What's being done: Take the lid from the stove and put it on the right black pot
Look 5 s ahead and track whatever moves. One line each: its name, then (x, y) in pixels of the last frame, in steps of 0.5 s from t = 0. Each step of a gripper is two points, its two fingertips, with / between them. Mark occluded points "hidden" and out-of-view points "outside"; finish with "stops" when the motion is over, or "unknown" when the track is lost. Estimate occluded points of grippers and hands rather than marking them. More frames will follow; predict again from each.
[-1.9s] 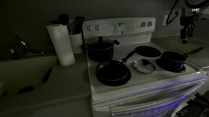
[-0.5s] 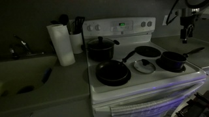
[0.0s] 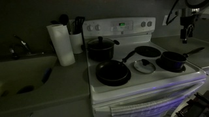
gripper: (190, 37)/(185, 43) (190, 37)/(185, 43) (190, 37)/(185, 43) (190, 37)/(185, 43) (190, 37)/(185, 43) (190, 37)/(185, 43) (190, 37)/(185, 43) (186, 36)/(182, 42) (185, 36)/(181, 42) (181, 34)/(178, 40) (173, 32)/(170, 38)

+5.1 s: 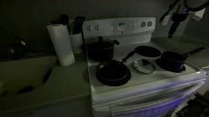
gripper: (173, 32)/(170, 38) (168, 32)/(165, 38) (151, 31)/(146, 37) (151, 32)/(145, 37) (158, 44)/(151, 48) (159, 50)/(153, 53) (157, 44)/(151, 48) (149, 43)/(143, 47) (148, 45)/(142, 49) (147, 49)/(140, 53) (151, 53)/(143, 58)

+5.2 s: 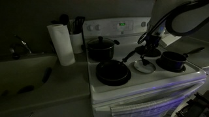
small glass lid with black knob: (145, 66) (145, 66) (145, 66) (145, 66) (145, 66) (145, 66) (145, 66) (144, 66) (144, 66) (145, 65) (148, 56)
gripper: (150, 53)/(142, 58) (143, 54)/(135, 57) (145, 59)/(137, 62) (150, 59)/(142, 63) (152, 59)/(144, 63) (150, 59)/(142, 63) (149, 61)/(141, 64) (148, 63)/(141, 65) (145, 64)/(142, 65) (146, 62)/(142, 63) (148, 53)/(145, 55)

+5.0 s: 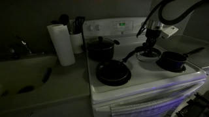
small glass lid with black knob: (148, 56) (151, 49) (154, 44) (161, 43) (170, 50) (177, 54) (177, 54) (175, 52) (174, 51) (172, 52) (172, 53)
gripper: (148, 53)/(145, 55) (151, 46)/(149, 48) (154, 39)/(153, 42) (161, 39)/(160, 41) (170, 46)/(168, 48) (179, 50)/(176, 53) (180, 49)/(178, 51) (179, 46)/(176, 47) (176, 48)/(173, 49) (175, 48)/(173, 49) (174, 50)/(171, 51)

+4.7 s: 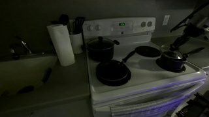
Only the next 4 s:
small glass lid with black knob: (171, 52) (173, 54) (174, 55) (173, 55) (173, 55) (175, 56) (175, 56) (175, 55) (174, 55)
gripper: (174, 49)/(171, 50) (174, 51)/(172, 52) (176, 52)/(173, 52) (176, 52)/(174, 52) (176, 52)/(174, 53) (177, 53)/(174, 54) (178, 53)/(175, 54) (178, 52)/(174, 55) (177, 46)/(173, 51)

